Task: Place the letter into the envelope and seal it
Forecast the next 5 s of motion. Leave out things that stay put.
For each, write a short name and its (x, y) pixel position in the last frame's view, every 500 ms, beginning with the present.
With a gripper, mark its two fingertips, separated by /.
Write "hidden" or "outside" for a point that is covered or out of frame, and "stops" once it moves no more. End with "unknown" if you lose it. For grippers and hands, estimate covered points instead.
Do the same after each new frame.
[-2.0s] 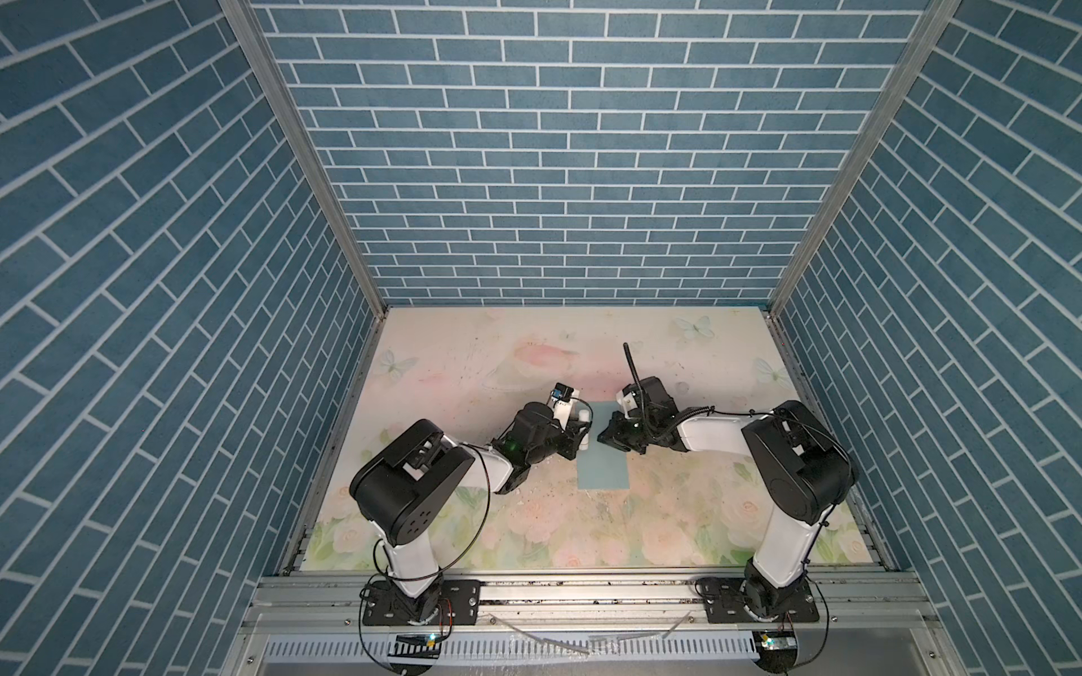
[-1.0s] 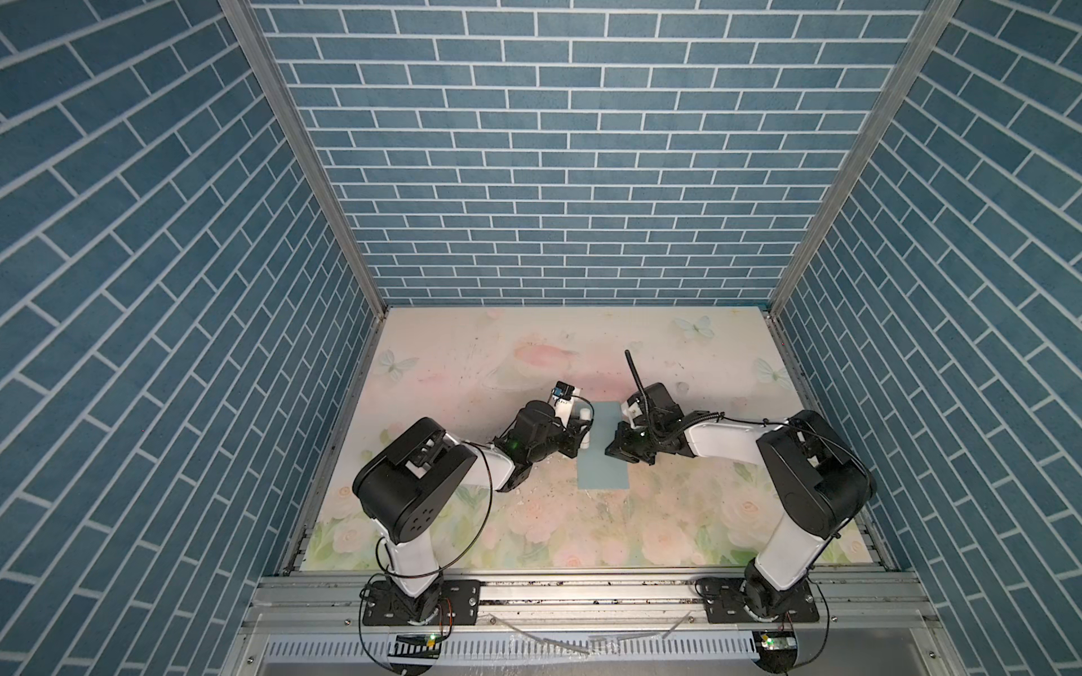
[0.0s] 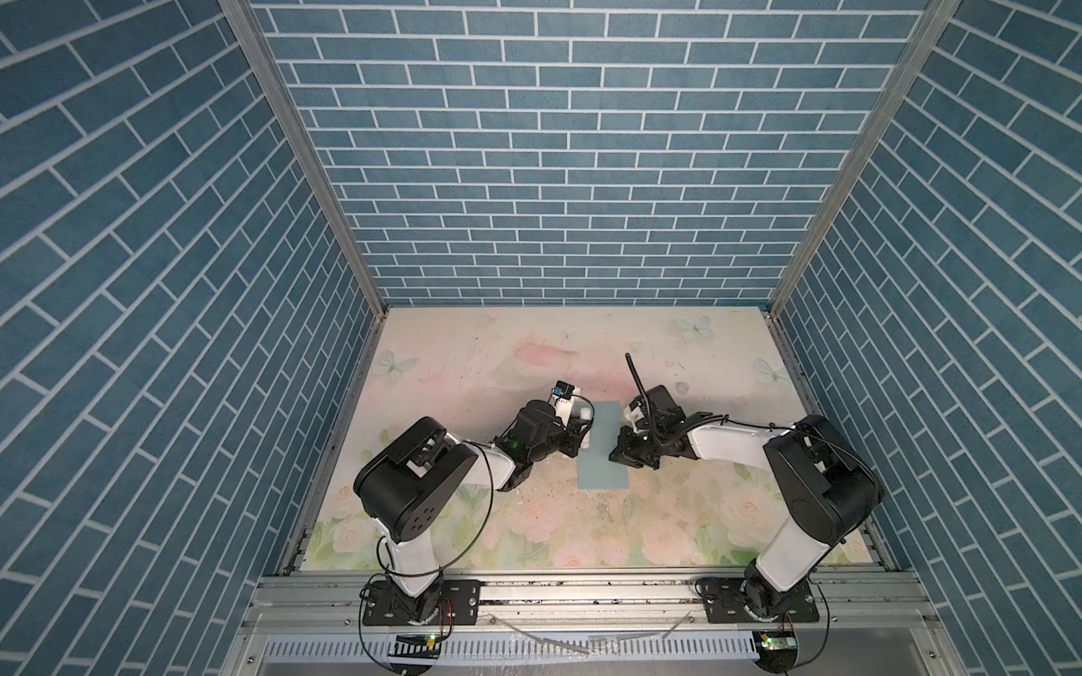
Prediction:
white glue stick: (585, 429) (585, 429) (585, 429) (585, 429) (585, 429) (587, 415) (590, 392) (589, 389) (583, 422) stops
robot's left gripper: (583, 420)/(591, 424) (583, 420)/(591, 424) (583, 420)/(591, 424) (583, 420)/(591, 424) (583, 420)/(591, 423) (590, 390)/(599, 393) (591, 366)/(598, 368) (583, 379)/(591, 380) (578, 409)/(587, 409) stops
robot's right gripper: (610, 458)/(611, 459) (601, 443)/(602, 443) (605, 435)/(606, 435) (613, 421)/(614, 421) (612, 418)/(613, 418) (624, 365)/(636, 367) (632, 371)/(650, 370) (625, 393)/(628, 394) (602, 431)/(603, 432) (599, 439)/(600, 439) (600, 442)/(600, 442)

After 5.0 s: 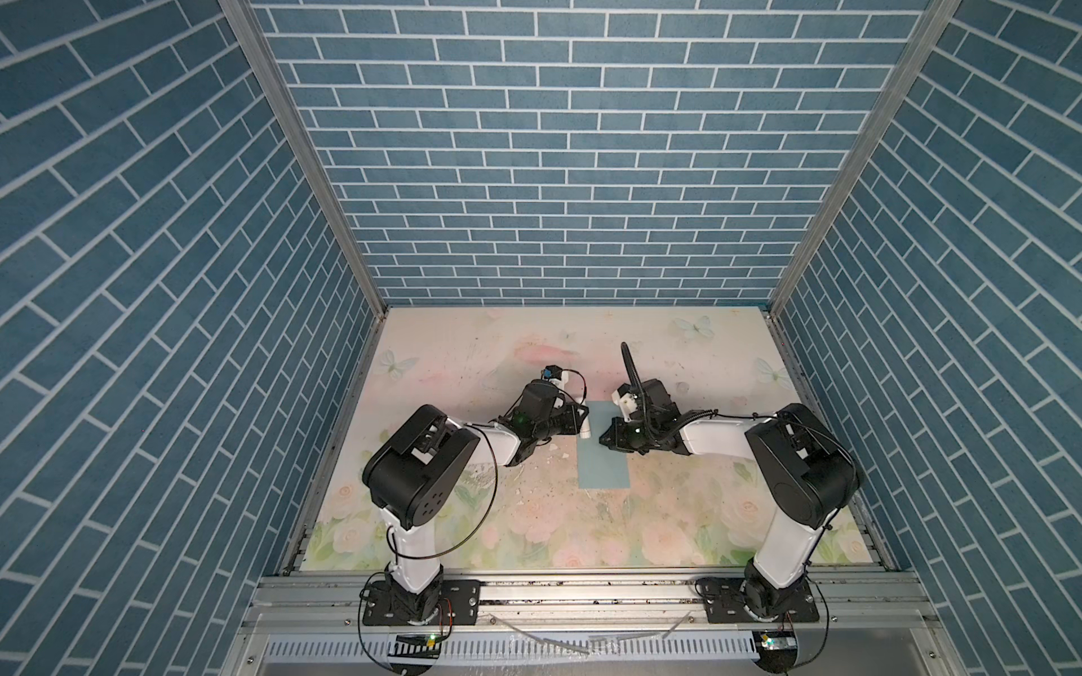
white glue stick: (583, 422) (583, 422) (583, 422) (584, 422) (585, 422) (586, 417) (591, 402) (596, 385) (600, 371) stops
robot's left gripper: (579, 410)/(587, 410) (579, 410)/(587, 410) (579, 410)/(587, 410) (579, 410)/(587, 410) (579, 410)/(587, 410) (580, 410)/(588, 410) (591, 367)/(598, 367) (595, 363)/(601, 362) stops
robot's right gripper: (600, 442)/(600, 442) (609, 460)/(609, 460) (603, 451)/(603, 451) (598, 441)/(599, 441) (612, 464)/(612, 464) (613, 452)/(617, 453) (609, 406)/(620, 405) (605, 395)/(614, 392) (603, 392)/(610, 390) (597, 383)/(601, 381) (596, 381)/(599, 379)

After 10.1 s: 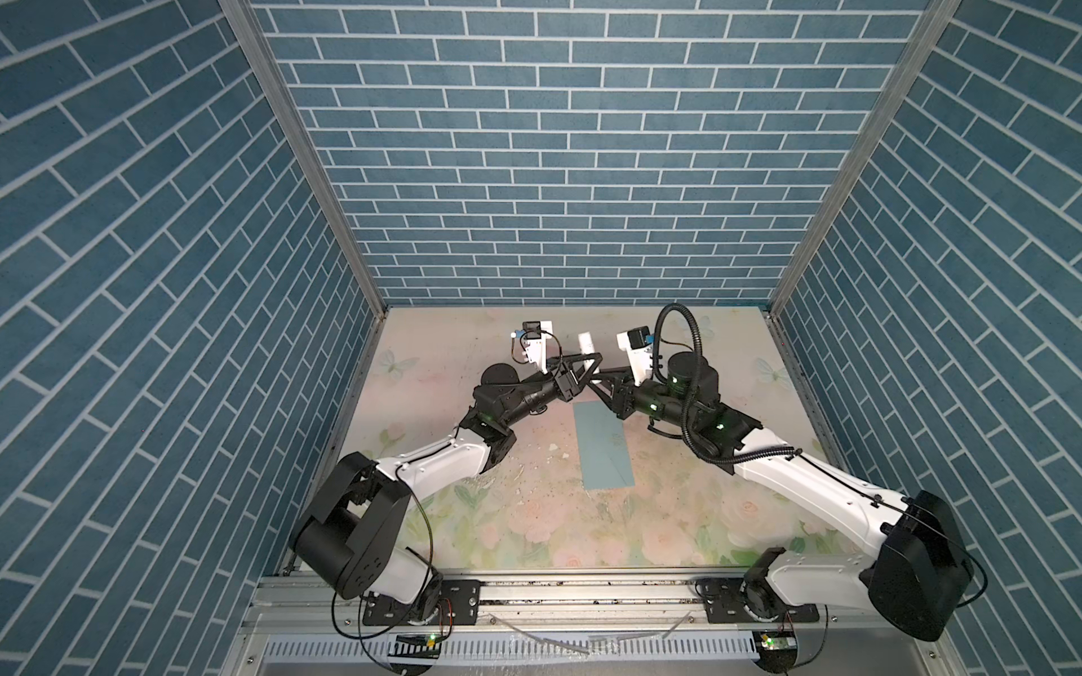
robot's right gripper: (587, 377)/(593, 374) (589, 382)/(596, 379) (589, 383)/(598, 377) (596, 385)/(616, 374) (599, 383)/(607, 378) (597, 381)/(598, 379) (596, 385)/(601, 383) (592, 380)/(601, 375) (599, 384)/(620, 373) (601, 387)/(609, 381) (601, 380)/(605, 377)

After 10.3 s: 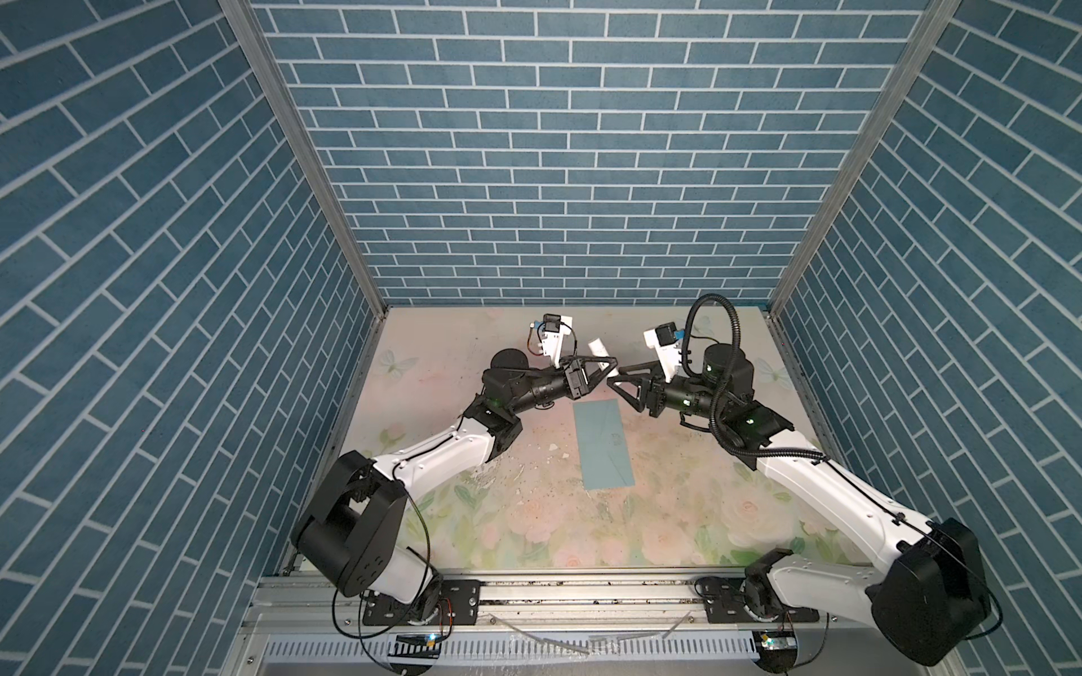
white glue stick: (604, 360) (605, 361) (598, 362) (589, 360) (596, 362) (602, 363) (601, 362) (593, 361) (589, 362) (593, 370) (580, 390)
robot's left gripper: (611, 361)/(616, 362) (612, 360)/(616, 360) (607, 364)/(613, 364) (597, 362)/(603, 362) (610, 363)/(615, 363) (610, 364)/(615, 364) (609, 363)/(614, 363) (595, 358)/(602, 358) (596, 360)/(603, 360) (597, 368)/(605, 372) (578, 390)/(586, 398)

